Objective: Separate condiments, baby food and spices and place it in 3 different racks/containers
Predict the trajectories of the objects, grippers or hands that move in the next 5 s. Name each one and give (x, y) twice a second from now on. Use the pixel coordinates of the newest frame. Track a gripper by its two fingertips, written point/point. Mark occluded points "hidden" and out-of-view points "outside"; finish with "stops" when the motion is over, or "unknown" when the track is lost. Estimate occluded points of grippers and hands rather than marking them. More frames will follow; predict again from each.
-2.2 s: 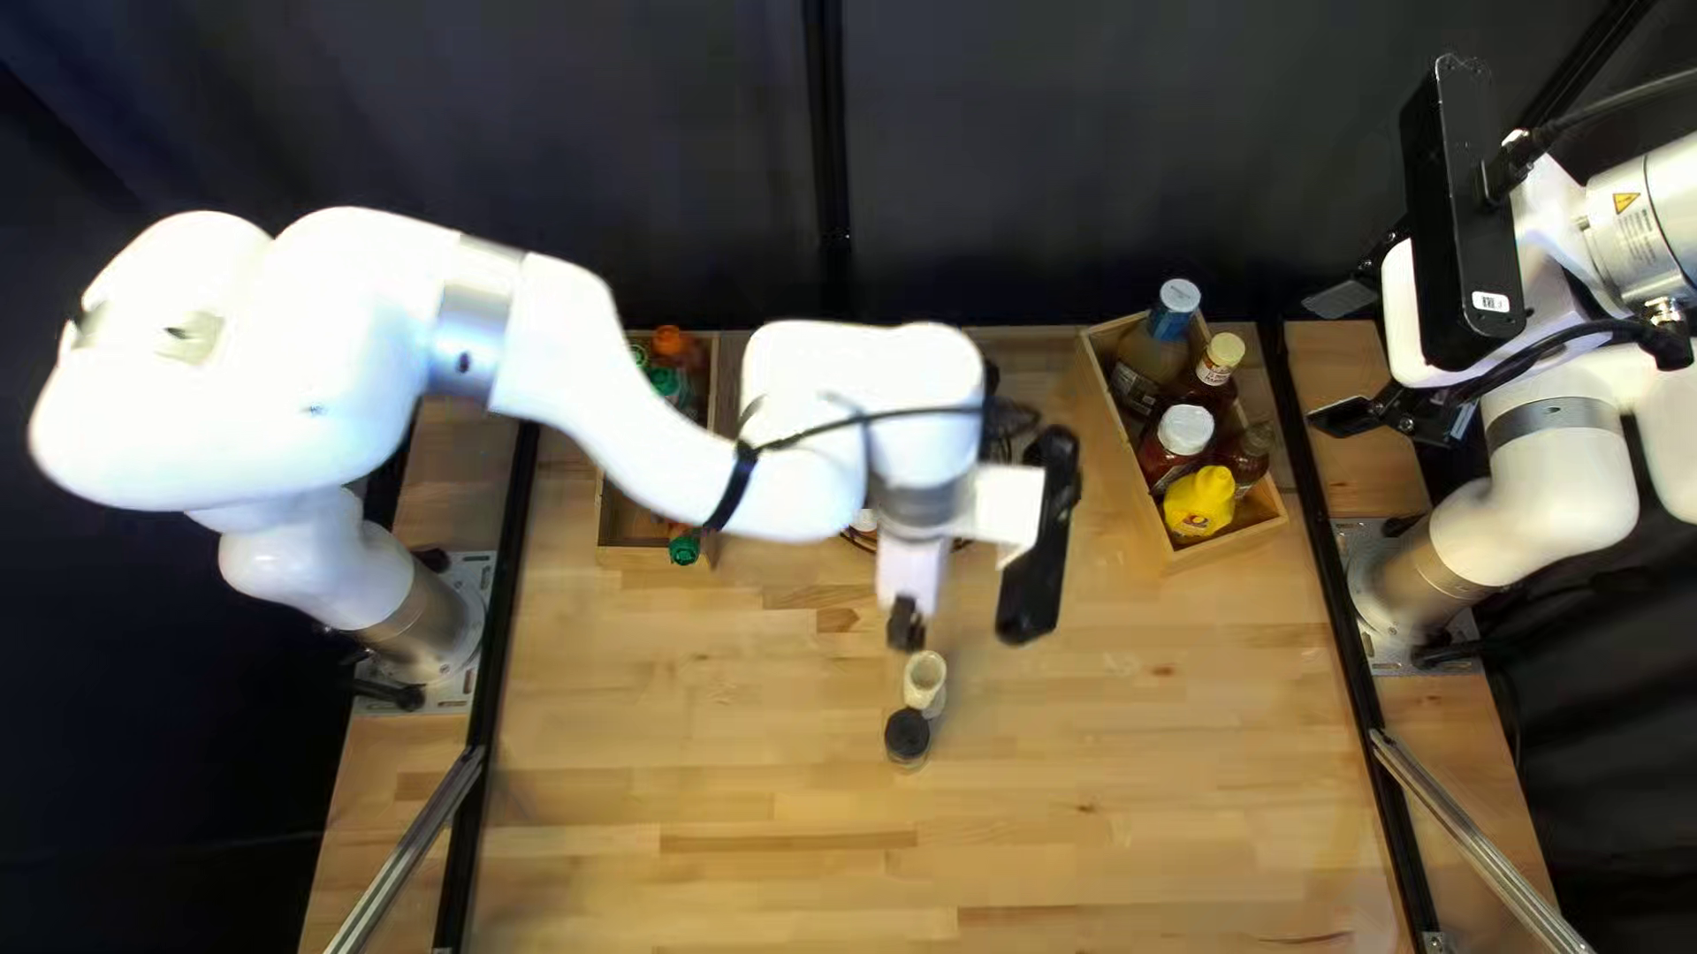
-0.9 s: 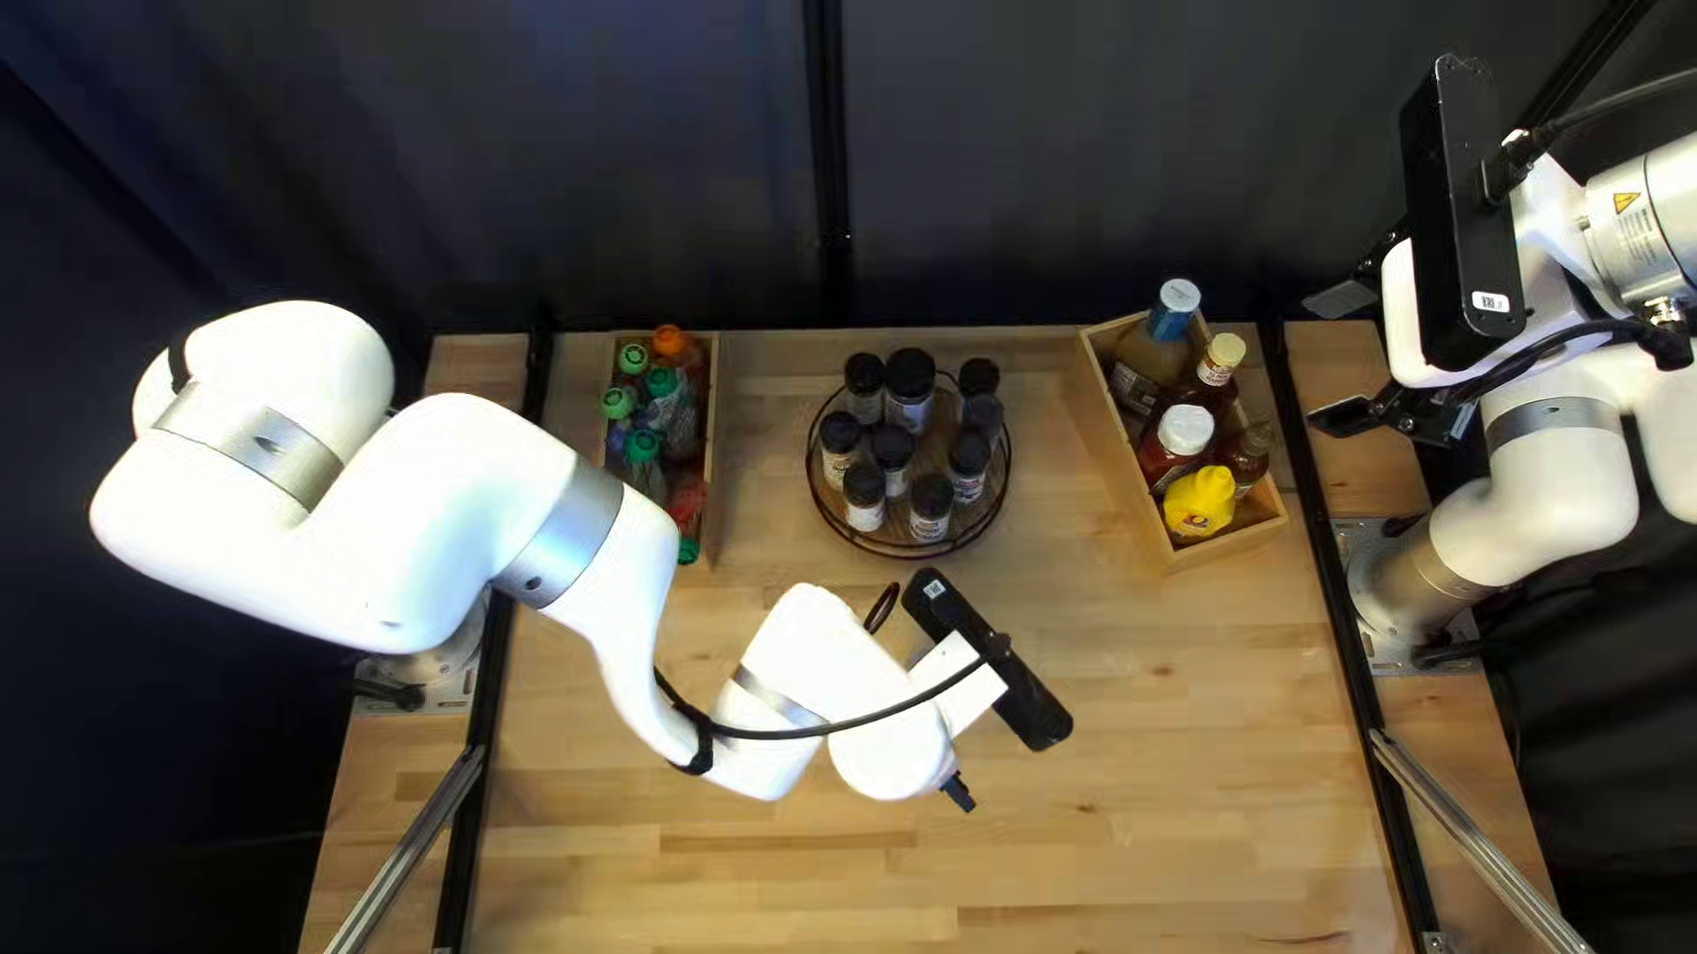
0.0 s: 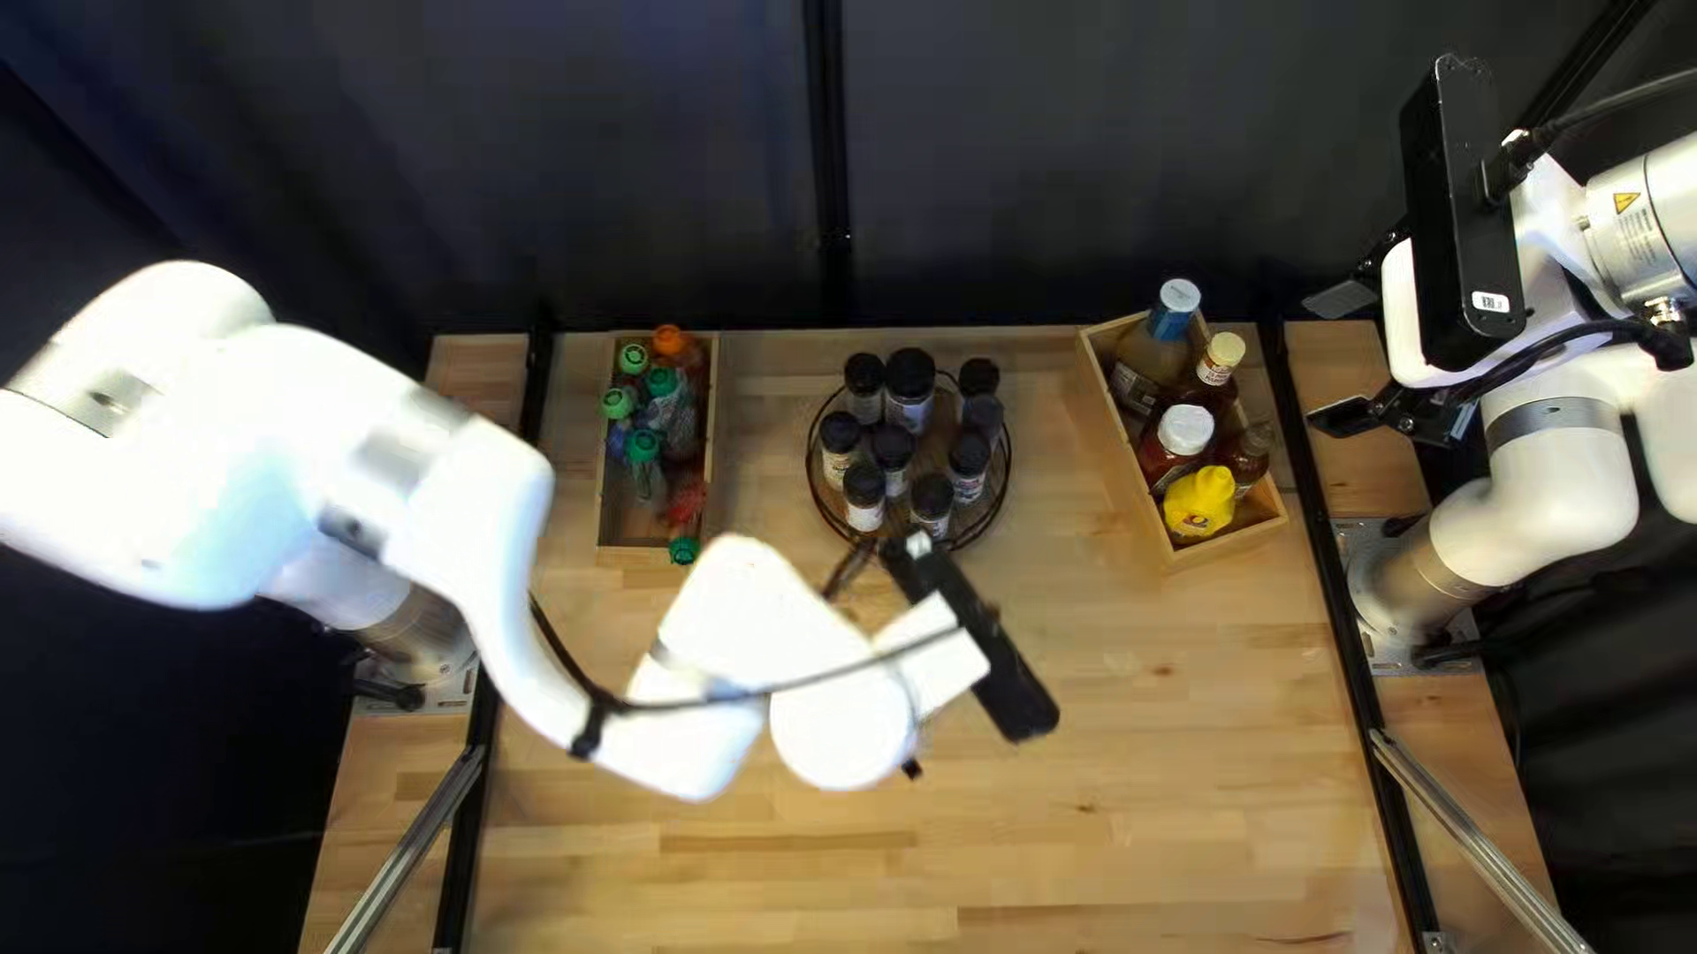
black-capped spice jar: hidden (925, 509) (939, 398) (930, 398) (929, 424) (931, 438) stops
left gripper: (904, 739)/(878, 702) (935, 530)/(911, 493) (949, 405)/(925, 368) (944, 405)/(917, 369) (942, 429)/(915, 395) (944, 444)/(917, 406) (942, 454)/(917, 396) (940, 464)/(917, 385) (914, 467)/(897, 371) (761, 435)/(769, 336) (619, 393)/(636, 286)

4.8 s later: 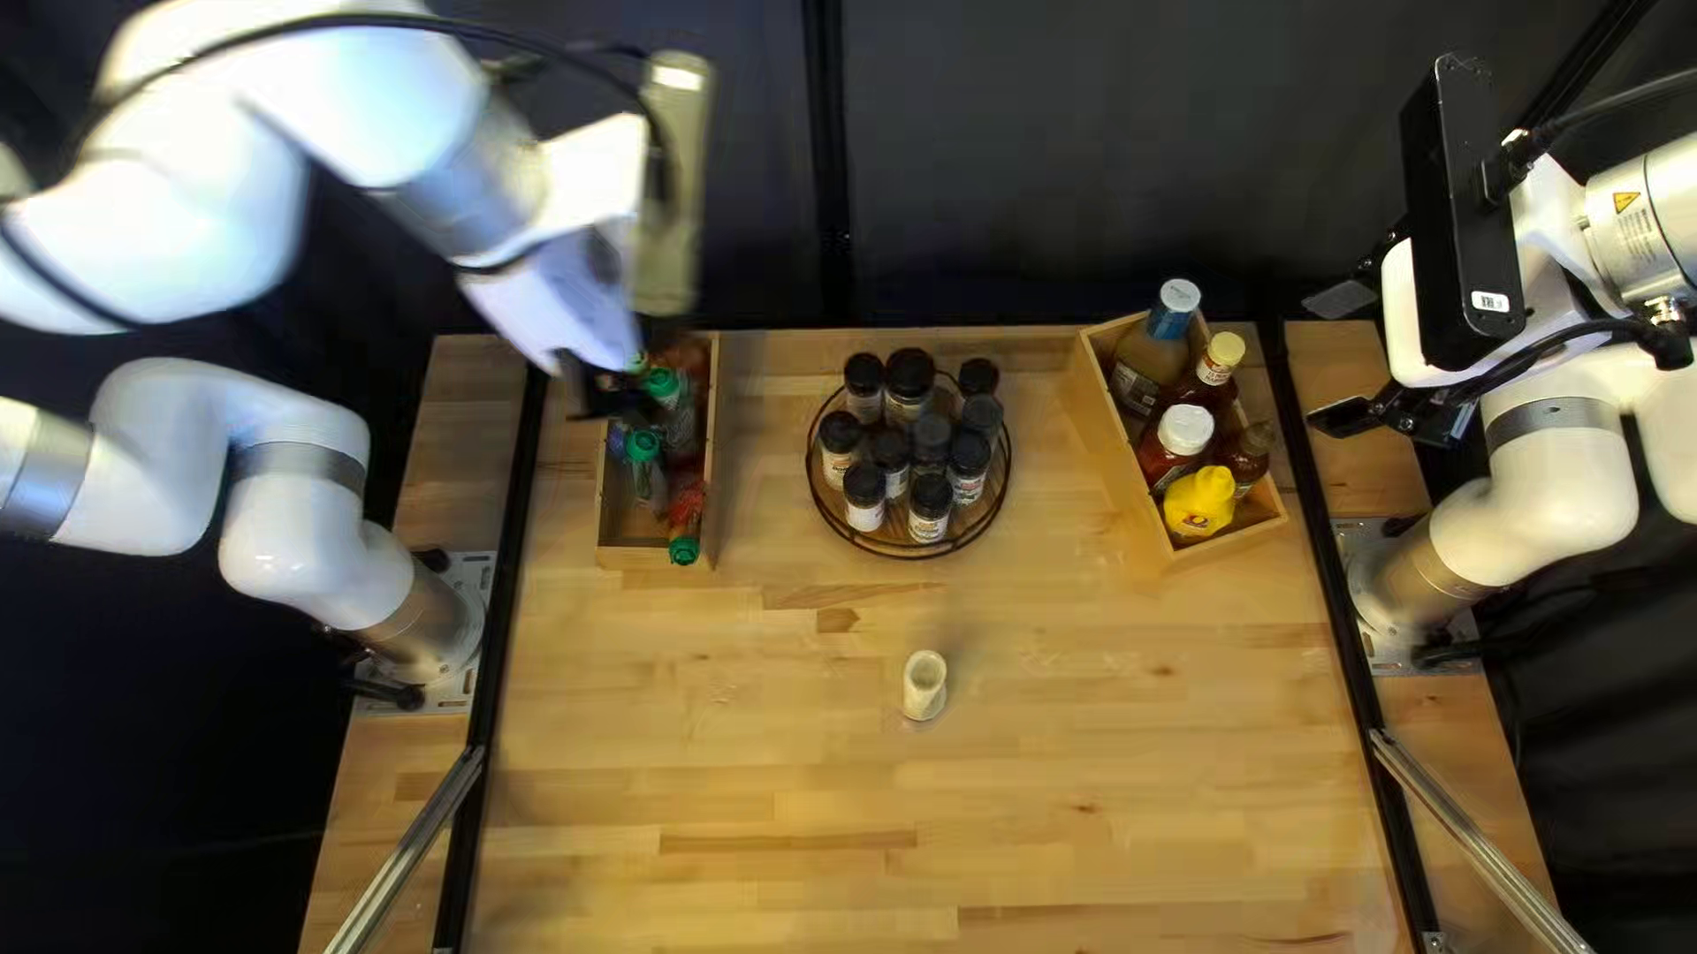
cream-capped condiment bottle: (923, 686) (923, 686) (923, 686) (923, 686) hidden hidden hidden hidden hidden hidden (1095, 405)
left gripper: (658, 413)/(682, 313) (569, 368)/(577, 251) stops
right gripper: (1310, 421)/(1305, 305) (1293, 427)/(1288, 310) (1233, 449)/(1229, 329) (1173, 471)/(1170, 347) (1111, 535)/(1091, 421) (1048, 615)/(1003, 517) (985, 695)/(916, 613) (984, 679)/(921, 612) (1013, 617)/(969, 564) (1041, 556)/(1018, 517) (1096, 427)/(1087, 388)

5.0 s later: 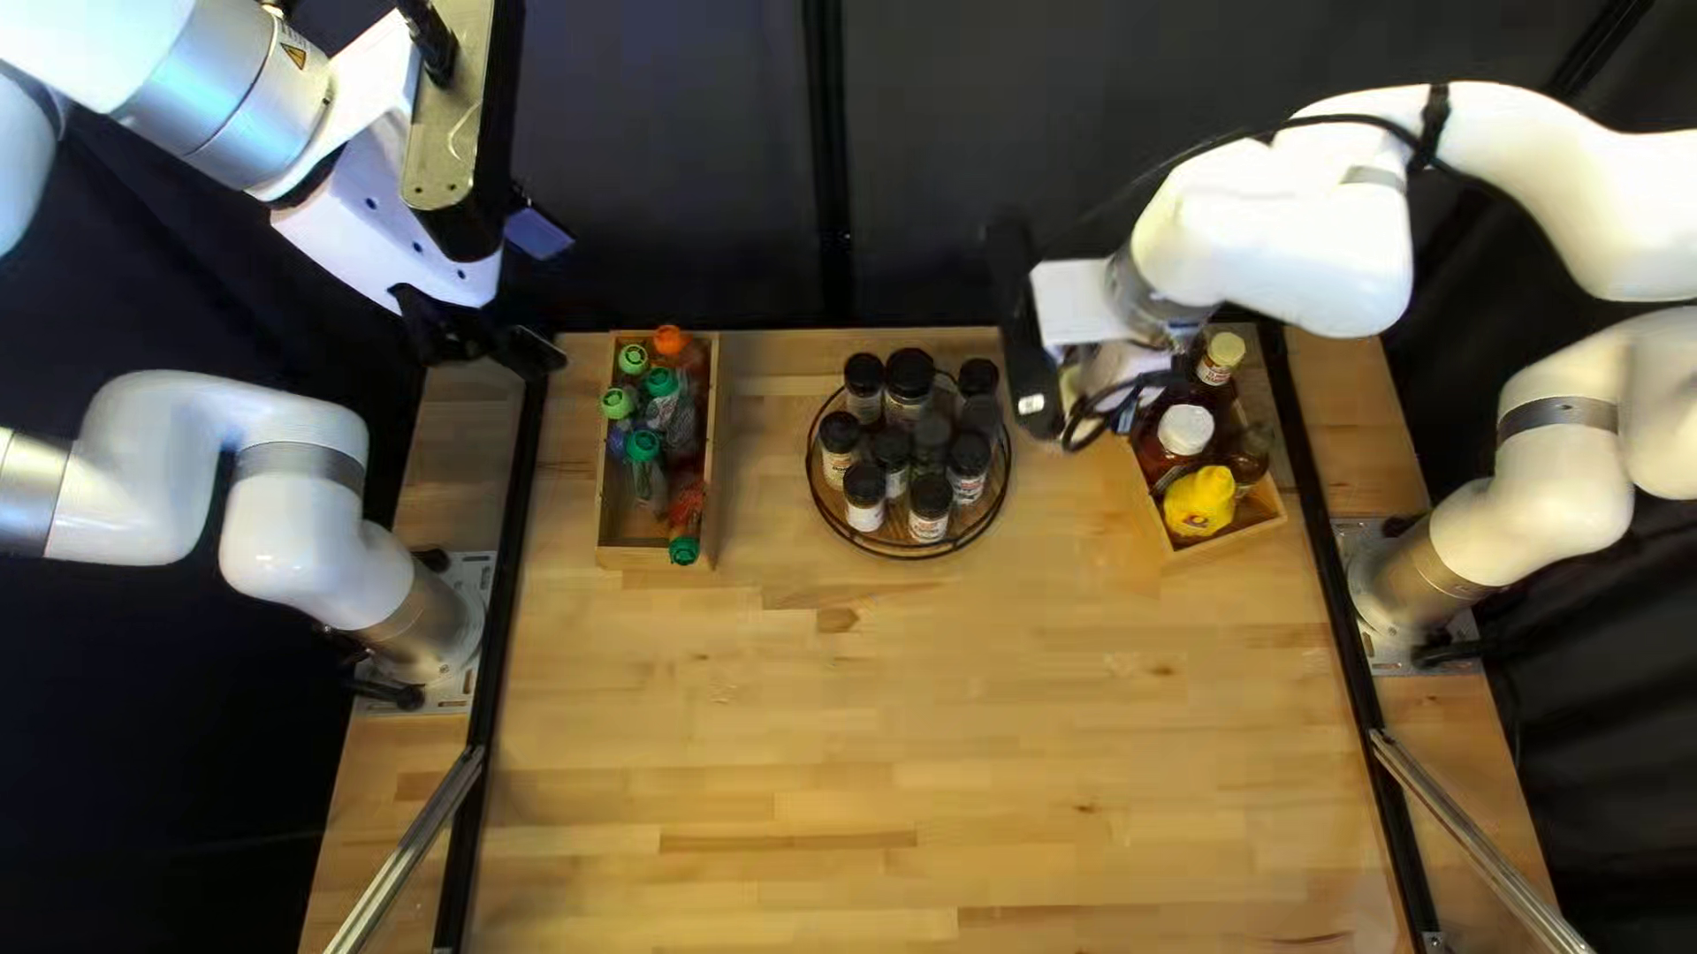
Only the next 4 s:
cream-capped condiment bottle: (1095, 405) (1126, 377) (1142, 376) (1140, 386) stops
right gripper: (1100, 416)/(1093, 376) (1123, 388)/(1126, 348) (1136, 384)/(1144, 347) (1135, 394)/(1143, 357) (1132, 402)/(1143, 355) (1106, 433)/(1103, 334) (1132, 437)/(1107, 331) (1192, 388)/(1171, 275) (1225, 360)/(1206, 244)

